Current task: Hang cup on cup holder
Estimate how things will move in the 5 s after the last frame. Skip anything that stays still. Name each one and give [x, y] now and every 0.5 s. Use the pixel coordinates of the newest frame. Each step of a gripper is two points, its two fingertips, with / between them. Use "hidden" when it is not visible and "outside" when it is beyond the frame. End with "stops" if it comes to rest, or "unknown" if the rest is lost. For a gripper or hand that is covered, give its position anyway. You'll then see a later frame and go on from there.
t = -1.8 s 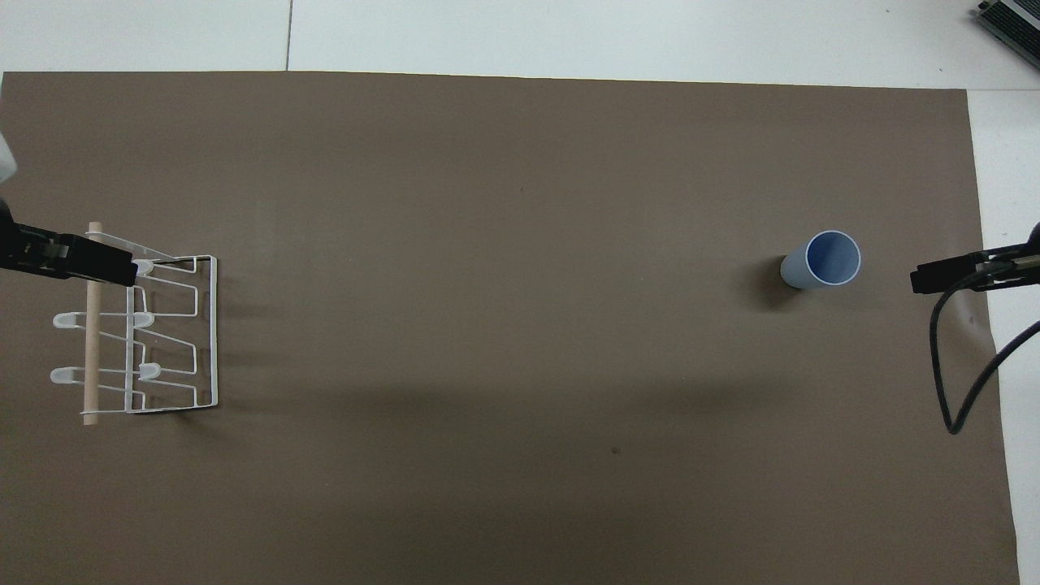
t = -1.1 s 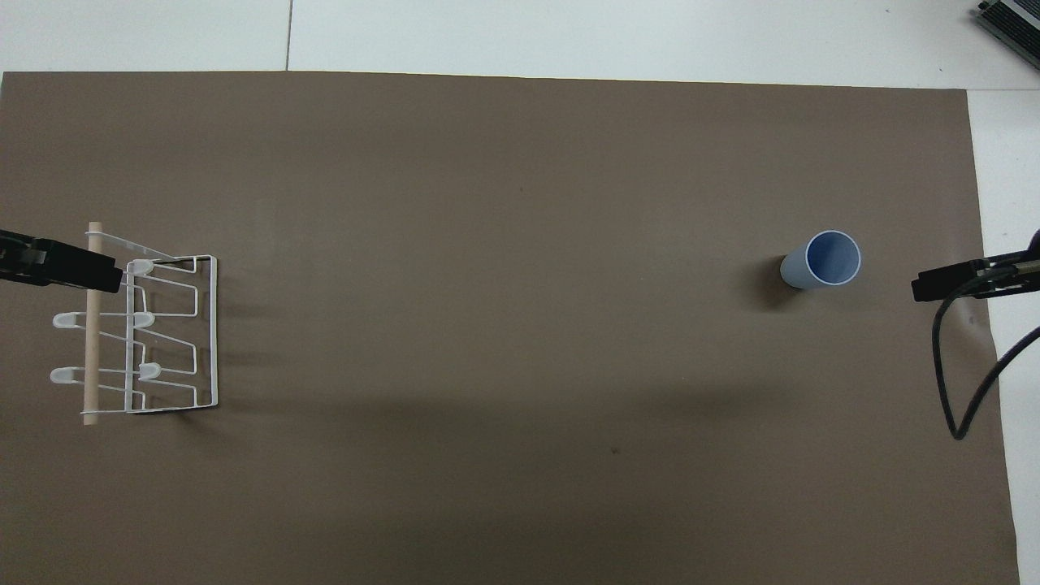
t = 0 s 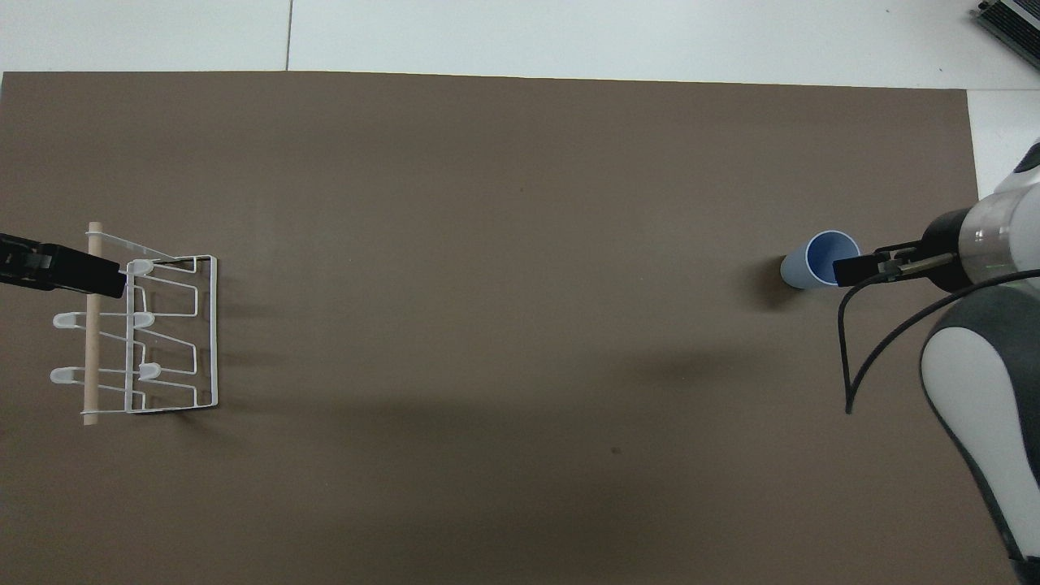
light blue cup: [821, 260] [821, 260] [821, 260] [821, 260] [822, 259] [843, 249] [872, 241] [816, 247] [685, 265] [546, 289] [442, 300]
robot's left gripper: [113, 284]/[16, 270] [113, 285]/[16, 271] [115, 285]/[18, 271] [116, 286]/[19, 271] [119, 288]/[22, 274] [119, 292]/[23, 278] [121, 295]/[26, 281] [134, 293]/[41, 279] [165, 304]/[80, 276] [221, 330]/[157, 274] [242, 349]/[210, 265]
robot's right gripper: [916, 255]/[839, 271] [850, 246]/[787, 258] [826, 245]/[768, 256] [815, 256]/[761, 266] [798, 260]/[783, 263] [812, 258]/[809, 259] [859, 243]/[855, 243] [800, 257]/[797, 258] [671, 262]/[668, 262] [524, 291]/[520, 290] [423, 290]/[419, 288]

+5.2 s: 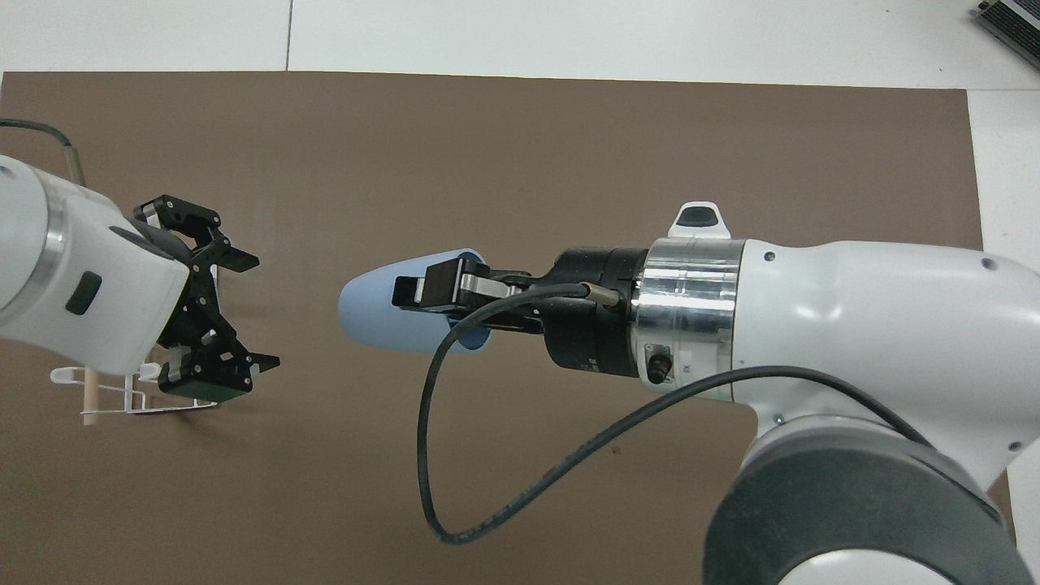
light blue cup: [416, 302] [421, 301] [421, 301] [422, 301] [422, 301] [415, 298] [350, 286] [244, 281] [153, 288] [103, 284] [73, 271]
robot's left gripper: [265, 358]/[246, 267] [311, 352]/[305, 253] [391, 355]/[383, 255] [416, 355]/[404, 267] [416, 346]/[405, 271] [414, 345]/[403, 271] [350, 322]/[338, 251] [215, 315]/[201, 248] [105, 322]/[91, 256] [64, 330]/[48, 267] [59, 316]/[46, 256]
robot's right gripper: [401, 295]/[397, 293] [406, 291]/[402, 290] [407, 291]/[403, 290] [408, 292]/[404, 290] [408, 292]/[404, 290] [422, 294]/[393, 284] [449, 297]/[390, 274] [563, 250]/[500, 244] [705, 258]/[636, 267] [794, 274]/[722, 290] [824, 279]/[753, 291]

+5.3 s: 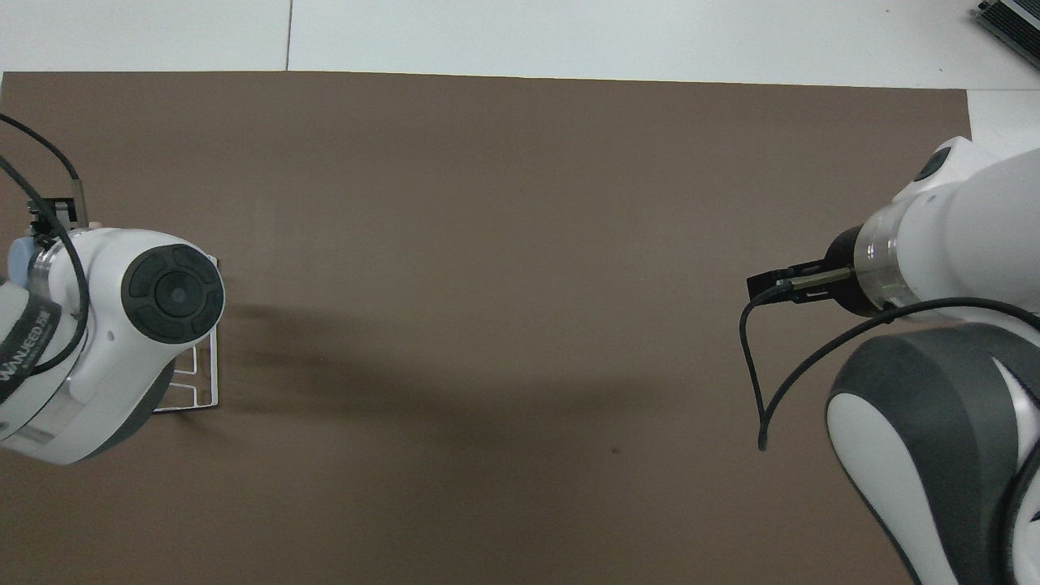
light blue cup: [57, 265] [89, 252] [89, 253] [86, 253] hidden [179, 275] stops
robot's left gripper: [43, 295]/[32, 235] [53, 273]/[48, 215] [52, 274]/[49, 217] [47, 277]/[43, 215] [50, 287]/[36, 212] [90, 325]/[30, 263] [128, 336]/[45, 298] [126, 290]/[37, 269] [122, 270]/[29, 256] [119, 279]/[24, 271] [114, 280]/[20, 274]
robot's right gripper: [830, 281]/[759, 291] [837, 286]/[766, 294] [843, 285]/[762, 294] [845, 286]/[764, 294] [845, 285]/[764, 294] [846, 285]/[764, 293] [861, 285]/[780, 291] stops

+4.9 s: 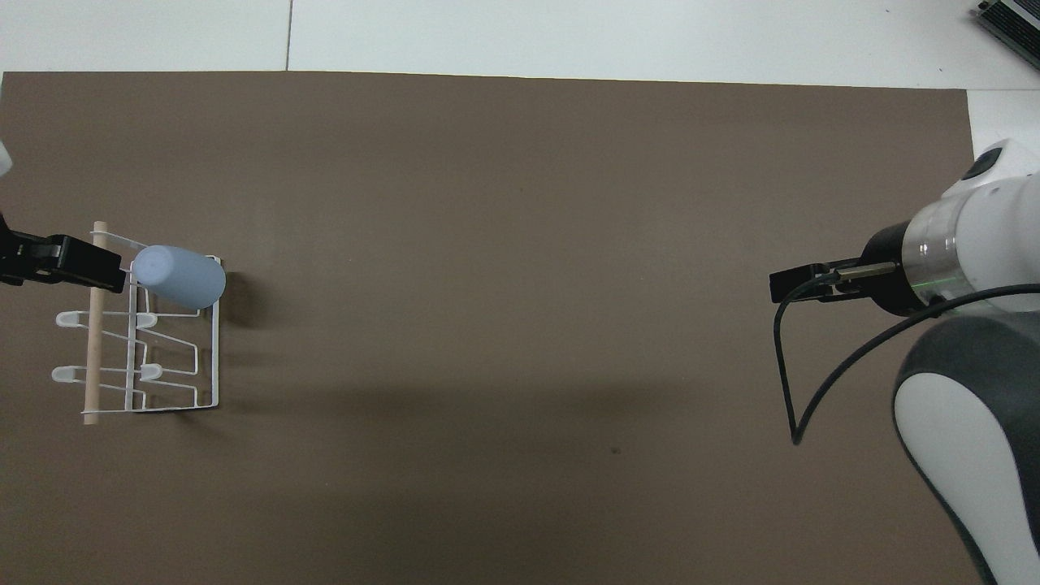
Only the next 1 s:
robot's left gripper: [113, 280]/[19, 274] [108, 280]/[14, 275] [91, 279]/outside

